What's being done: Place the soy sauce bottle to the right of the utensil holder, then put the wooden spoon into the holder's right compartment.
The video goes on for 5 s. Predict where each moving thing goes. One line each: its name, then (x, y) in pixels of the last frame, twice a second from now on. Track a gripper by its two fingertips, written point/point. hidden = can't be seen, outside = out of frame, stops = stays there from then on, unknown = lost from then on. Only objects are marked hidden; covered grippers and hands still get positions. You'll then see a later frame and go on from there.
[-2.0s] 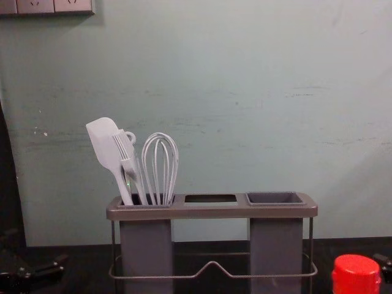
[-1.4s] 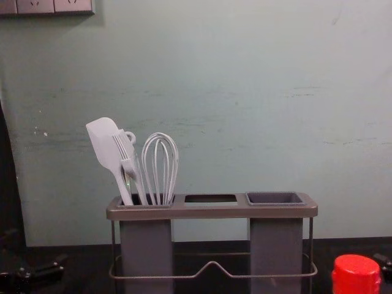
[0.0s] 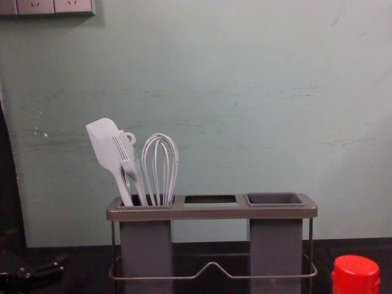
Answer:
soy sauce bottle with red cap: (356, 279) (356, 279) (356, 279) (356, 279) (356, 279) (355, 278) (359, 271) (381, 261) (388, 269) (372, 251) (355, 248)
robot's right gripper: outside outside outside outside/(383, 261) outside/(361, 264) (316, 293)/(350, 265) (328, 252)/(349, 238) (376, 199)/outside outside (361, 192)/(378, 186) (344, 190)/(360, 184)

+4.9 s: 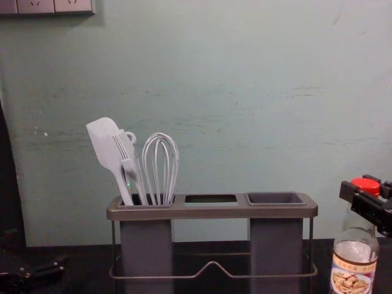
soy sauce bottle with red cap: (356, 247) (351, 249) (346, 250) (342, 251) (340, 250) stops
robot's right gripper: (346, 190)/(363, 184) (336, 195)/(352, 190) (333, 200)/(349, 194) (335, 183)/(370, 171) (348, 162)/outside (318, 219)/(368, 193) (287, 274)/(339, 243) (288, 273)/(340, 242) (288, 273)/(341, 242) outside outside

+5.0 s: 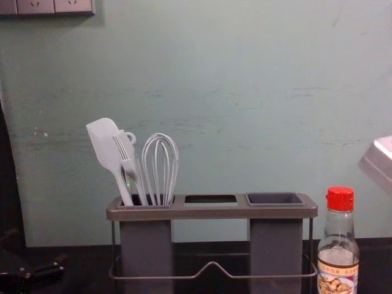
wooden spoon: hidden hidden hidden hidden hidden hidden hidden hidden hidden (339, 250) (356, 216)
robot's right gripper: outside outside outside outside outside outside outside outside outside (297, 266)/(342, 229) (328, 187)/(384, 154)

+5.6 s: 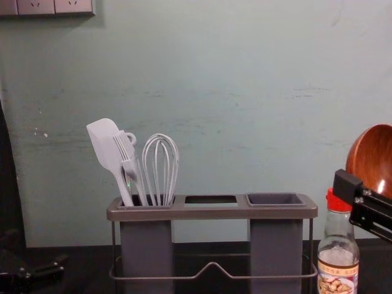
wooden spoon: (376, 175) (364, 160) (352, 145) (304, 115) (276, 100) (269, 88) (274, 90) (273, 112) (272, 138) (271, 164) (270, 172)
robot's right gripper: (339, 183)/outside (338, 183)/outside (308, 122)/(361, 95) (246, 68)/(293, 41) (223, 55)/(266, 31) (223, 40)/(267, 20) (238, 34)/(285, 22) (242, 59)/(286, 53) (241, 86)/(284, 80) (241, 107)/(283, 98) (240, 116)/(282, 107)

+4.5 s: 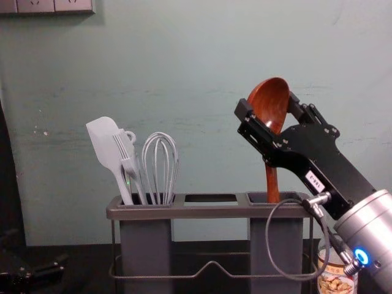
wooden spoon: (271, 164) (270, 172) (269, 186) (265, 205) (262, 213) stops
robot's right gripper: (241, 107)/(283, 98) (240, 116)/(282, 107) (240, 120)/(282, 111) (247, 101)/(298, 93) (261, 64)/(314, 57) (283, 40)/(341, 22) (358, 41)/outside (391, 149)/outside (388, 212)/outside (381, 219)/outside (381, 218)/outside

